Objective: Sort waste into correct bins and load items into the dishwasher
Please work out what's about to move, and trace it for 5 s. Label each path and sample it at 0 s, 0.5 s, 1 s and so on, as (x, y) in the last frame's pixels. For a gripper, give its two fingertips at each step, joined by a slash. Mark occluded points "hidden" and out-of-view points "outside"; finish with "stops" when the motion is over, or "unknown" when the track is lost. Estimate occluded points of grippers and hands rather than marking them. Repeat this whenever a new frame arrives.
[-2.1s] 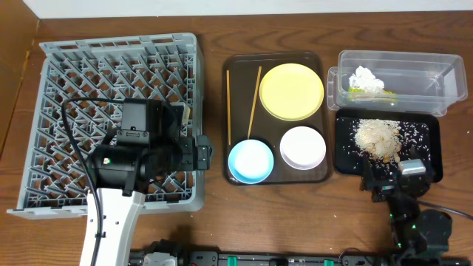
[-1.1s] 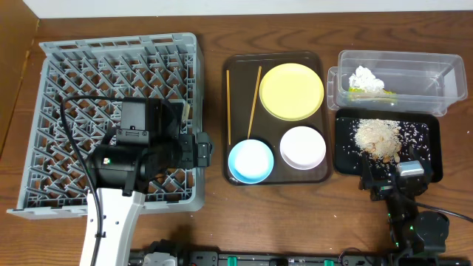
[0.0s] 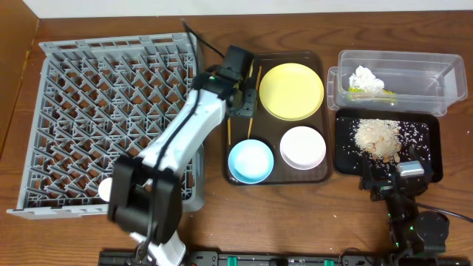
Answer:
wooden chopstick: (254, 103) (254, 103) (239, 109) (217, 120) (195, 130) hidden hidden hidden hidden hidden (188, 133)
wooden chopstick: (228, 107) (228, 107) (228, 107) (228, 107) (228, 107) (228, 107) (227, 107) (220, 107) (214, 108) (204, 111) (186, 124)
left gripper: (245, 108)/(256, 108) (250, 111)/(256, 111) (236, 115)/(242, 115) (214, 118)/(222, 118) (192, 122)/(202, 122) (203, 115)/(215, 115) (222, 106)/(234, 106) (217, 108)/(226, 108) (212, 110)/(218, 110) (203, 113)/(208, 113) (186, 120)/(194, 120)

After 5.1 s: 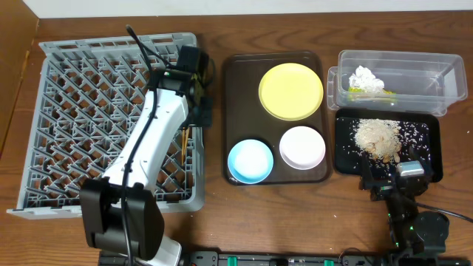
pale pink bowl: (302, 148) (302, 148) (302, 148) (287, 135) (247, 103) (184, 89) (134, 88) (144, 88) (156, 88) (154, 90) (154, 94)
left gripper: (183, 120)/(192, 120) (252, 116)/(260, 118) (278, 132)/(286, 135) (264, 130)/(272, 132) (225, 102)/(231, 103) (166, 88)/(172, 87) (120, 87)/(126, 85) (129, 91)/(136, 88) (142, 91)/(150, 89) (139, 89)/(147, 88) (139, 93)/(147, 91)

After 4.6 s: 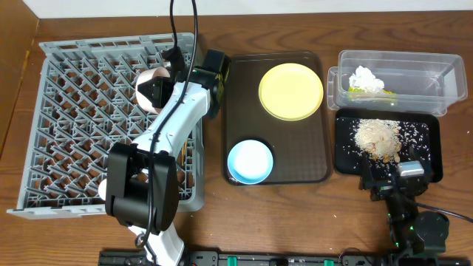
pale pink bowl: (152, 90) (154, 94) (165, 98) (172, 111) stops
light blue bowl: (251, 161) (251, 161) (251, 161) (251, 161) (251, 161) (260, 161) (271, 161) (258, 151) (239, 139) (171, 139) (149, 142)
left gripper: (137, 88)/(145, 87) (140, 94)/(147, 92) (157, 97)/(163, 97) (172, 116)/(181, 115) (235, 119)/(245, 119) (249, 134)/(259, 134) (252, 152)/(259, 152) (237, 149)/(245, 149) (219, 140)/(226, 140) (154, 144)/(161, 142) (133, 147)/(139, 144)

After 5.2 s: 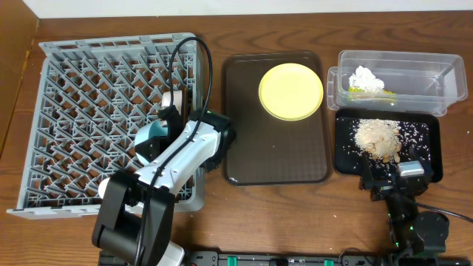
light blue bowl: (152, 143) (149, 146) (148, 146) (149, 147) (151, 152) (156, 155) (161, 162) (166, 169) (172, 177) stops
yellow plate: (291, 92) (291, 92) (291, 92) (291, 92) (291, 92) (291, 92) (291, 92) (291, 92) (291, 92) (290, 93) (281, 100)
left gripper: (135, 149)/(142, 146) (132, 151)/(139, 148) (132, 151)/(138, 148) (133, 154)/(139, 150) (133, 160)/(142, 157) (140, 164)/(151, 162) (173, 152)/(184, 150) (213, 136)/(223, 134) (252, 120)/(262, 118) (269, 101)/(279, 99) (264, 115)/(273, 113)

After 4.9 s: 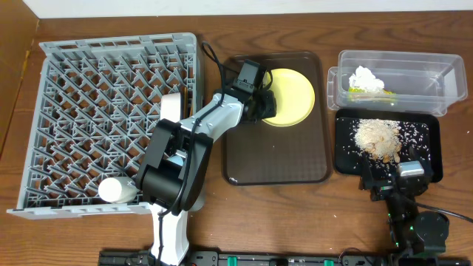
yellow plate: (283, 98) (272, 112) (273, 112) (280, 112) (293, 120) (275, 102) (187, 91) (133, 110) (127, 128) (127, 127) (132, 123)
left gripper: (265, 111)/(273, 109) (263, 133)/(273, 131) (246, 113)/(257, 112) (252, 119)/(261, 116) (260, 121)/(267, 118) (236, 106)/(242, 103) (152, 113)/(158, 109) (102, 129)/(108, 125) (95, 134)/(102, 129) (101, 143)/(108, 137) (101, 143)/(108, 137)

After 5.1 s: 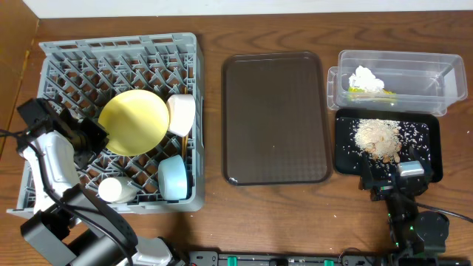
yellow plate: (134, 123) (107, 113) (105, 123) (105, 123) (106, 122) (107, 119) (105, 113) (116, 107) (118, 119) stops
left gripper: (101, 143)/(108, 136) (87, 133)/(93, 129) (90, 136)/(96, 131) (77, 150)/(84, 143) (73, 155)/(79, 147) (81, 149)/(88, 141) (79, 142)/(85, 135) (92, 133)/(98, 128) (103, 135)/(109, 130) (103, 138)/(112, 132) (89, 146)/(97, 137)

